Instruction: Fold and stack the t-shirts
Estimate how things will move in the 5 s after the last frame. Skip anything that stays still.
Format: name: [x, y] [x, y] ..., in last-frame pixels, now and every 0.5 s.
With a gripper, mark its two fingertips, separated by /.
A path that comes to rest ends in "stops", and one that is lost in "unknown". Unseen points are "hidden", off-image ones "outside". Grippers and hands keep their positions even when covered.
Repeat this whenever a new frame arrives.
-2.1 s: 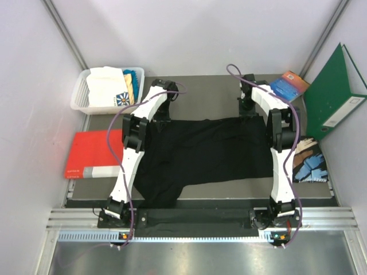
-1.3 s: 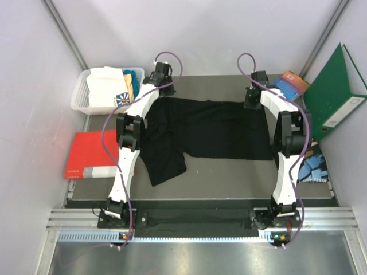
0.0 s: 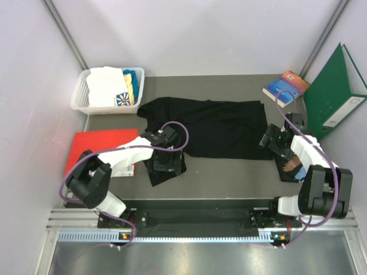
plain black t-shirt: [201, 132] [201, 131] [202, 130] [202, 126] [202, 123] [202, 119] stops
robot's left gripper: [158, 174]/[177, 174] [171, 176]/[171, 176] [164, 174]/[164, 174] [163, 139]/[163, 139] [153, 110]/[153, 110] [159, 106]/[159, 106] [151, 108]/[168, 110] [155, 102]/[161, 102] [157, 121]/[157, 121] [149, 106]/[149, 106] [157, 108]/[157, 108]
robot's right gripper: [262, 147]/[279, 156] [260, 148]/[271, 154] [262, 149]/[262, 149] [265, 129]/[265, 129] [262, 114]/[262, 114] [254, 108]/[268, 117] [249, 111]/[264, 119] [235, 106]/[252, 110] [236, 101]/[253, 105] [235, 103]/[251, 106] [245, 109]/[245, 109]

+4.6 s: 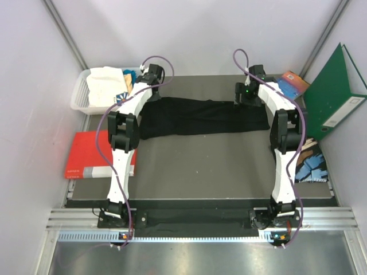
plain black t-shirt: [202, 117] [202, 118] [203, 119] [204, 124] [204, 126] [204, 126] [204, 126] [204, 126] [214, 124] [225, 121] [231, 119]
robot's left gripper: [150, 102]/[150, 102] [159, 111]/[159, 111] [164, 117]/[164, 117] [172, 107]/[172, 107] [178, 100]/[178, 100] [175, 94]/[177, 93] [171, 102]/[177, 100] [167, 103]/[178, 99] [165, 107]/[179, 103] [192, 124]/[202, 121] [210, 148]/[217, 141]
robot's right gripper: [235, 106]/[248, 107] [247, 108]/[247, 108] [247, 119]/[247, 119] [241, 151]/[241, 151] [231, 117]/[231, 117] [202, 103]/[215, 104] [192, 96]/[204, 97] [192, 101]/[194, 102] [202, 98]/[202, 98] [235, 92]/[236, 92] [235, 84]/[249, 90]

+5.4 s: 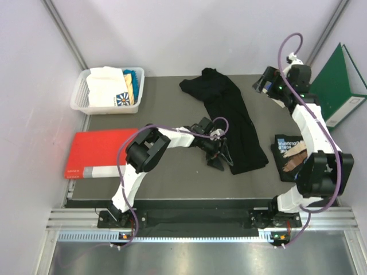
plain black t-shirt: [231, 119] [231, 119] [221, 128] [209, 141] [209, 141] [209, 141] [209, 141] [209, 140] [209, 135] [209, 128] [209, 121]
robot's left gripper: [224, 169]/[232, 164] [233, 165]/[233, 165] [212, 174]/[212, 174] [190, 194]/[190, 194] [176, 198]/[192, 195] [176, 199]/[191, 196] [181, 203]/[191, 200] [187, 202]/[187, 202] [192, 177]/[192, 177] [199, 148]/[199, 148] [191, 131]/[195, 130]
robot's right gripper: [254, 85]/[271, 92] [259, 98]/[276, 104] [252, 132]/[269, 137] [238, 139]/[254, 142] [231, 163]/[246, 167] [229, 190]/[239, 194] [224, 199]/[230, 203] [217, 198]/[217, 198] [214, 173]/[214, 173] [221, 146]/[221, 146] [219, 127]/[219, 127]

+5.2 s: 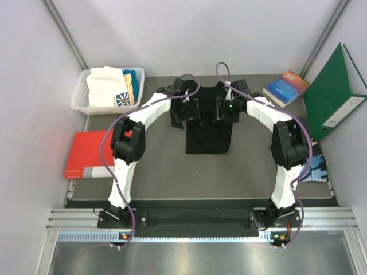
plain black t-shirt: [209, 118] [209, 118] [209, 118] [208, 122] [206, 132] [206, 125] [205, 120] [203, 113] stops
robot's left gripper: [184, 129]/[201, 124] [177, 145]/[193, 141] [189, 145]/[193, 143] [191, 148]/[191, 148] [187, 162]/[187, 162] [191, 132]/[191, 132] [193, 106]/[193, 106] [186, 98]/[191, 86] [186, 95]/[191, 82] [199, 89]/[199, 89] [201, 105]/[201, 105]
robot's right gripper: [214, 121]/[224, 122] [217, 116]/[233, 119] [220, 140]/[230, 144] [222, 150]/[222, 150] [225, 163]/[225, 163] [223, 122]/[223, 122] [214, 103]/[215, 103] [208, 81]/[217, 89] [216, 84]/[216, 84] [207, 104]/[207, 104] [204, 111]/[204, 111]

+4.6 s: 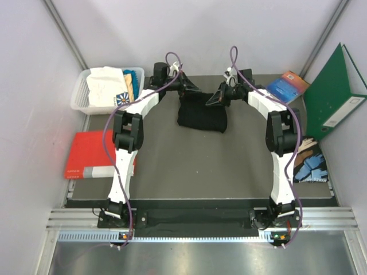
robot's left gripper: [201, 90]/[201, 90] [200, 105]/[200, 105] [195, 99]/[195, 99] [209, 111]/[209, 111] [202, 122]/[202, 122] [202, 124]/[202, 124] [201, 124]/[201, 124] [198, 128]/[198, 128] [187, 126]/[187, 126] [187, 128]/[199, 124] [186, 124]/[200, 119]
robot's right gripper: [206, 105]/[206, 105] [204, 112]/[204, 112] [205, 108]/[205, 108] [204, 100]/[204, 100] [203, 98]/[203, 98] [211, 95]/[211, 95] [209, 120]/[209, 120] [220, 123]/[220, 123] [226, 108]/[238, 115] [234, 107]/[249, 112] [265, 132]/[286, 134]

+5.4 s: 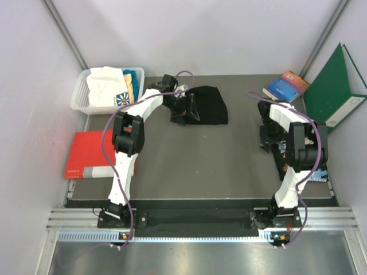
plain black t-shirt: [204, 106] [204, 106] [204, 106] [204, 106] [204, 106] [203, 106] [197, 109] [191, 118] [208, 119] [245, 124] [249, 130]
black t-shirt with colourful print: [299, 159] [298, 158] [270, 142] [249, 135] stops
robot's left gripper: [186, 124]/[199, 119] [185, 123]/[198, 119] [181, 122]/[195, 117] [178, 121]/[191, 116] [173, 121]/[187, 117] [172, 121]/[186, 117] [172, 121]/[186, 117] [168, 121]/[183, 117] [152, 92]/[169, 87] [155, 99]/[172, 94] [155, 99]/[171, 94]
robot's right gripper: [271, 152]/[288, 151] [279, 154]/[283, 153] [238, 137]/[238, 137] [217, 133]/[232, 128] [232, 94]/[244, 98] [209, 105]/[218, 109] [207, 113]/[208, 113] [204, 124]/[206, 124] [220, 115]/[222, 114] [255, 120]/[257, 120] [261, 136]/[268, 135]

